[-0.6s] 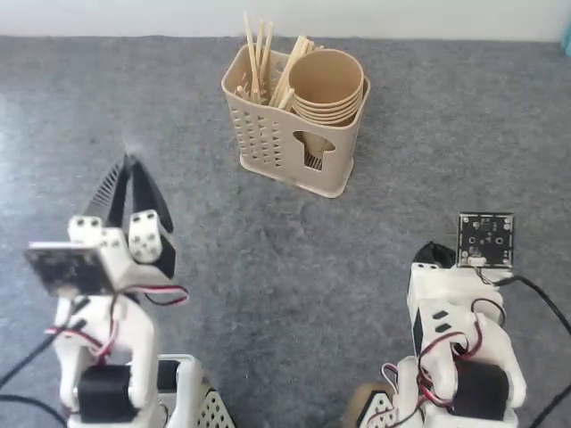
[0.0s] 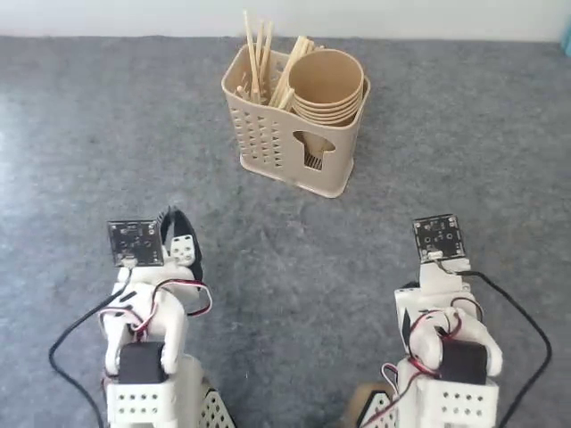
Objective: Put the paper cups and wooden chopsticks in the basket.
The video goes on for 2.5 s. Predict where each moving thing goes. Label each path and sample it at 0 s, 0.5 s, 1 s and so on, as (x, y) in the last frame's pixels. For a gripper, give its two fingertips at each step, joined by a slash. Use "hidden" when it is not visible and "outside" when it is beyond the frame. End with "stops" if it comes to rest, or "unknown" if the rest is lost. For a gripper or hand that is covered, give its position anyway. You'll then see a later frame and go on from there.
left gripper: (175, 208)/(170, 207) (184, 253)/(178, 253) (186, 261)/(180, 261) (187, 268)/(182, 268) (189, 276)/(184, 276) (189, 276)/(184, 276)
right gripper: (420, 287)/(415, 288) (415, 317)/(410, 317) stops

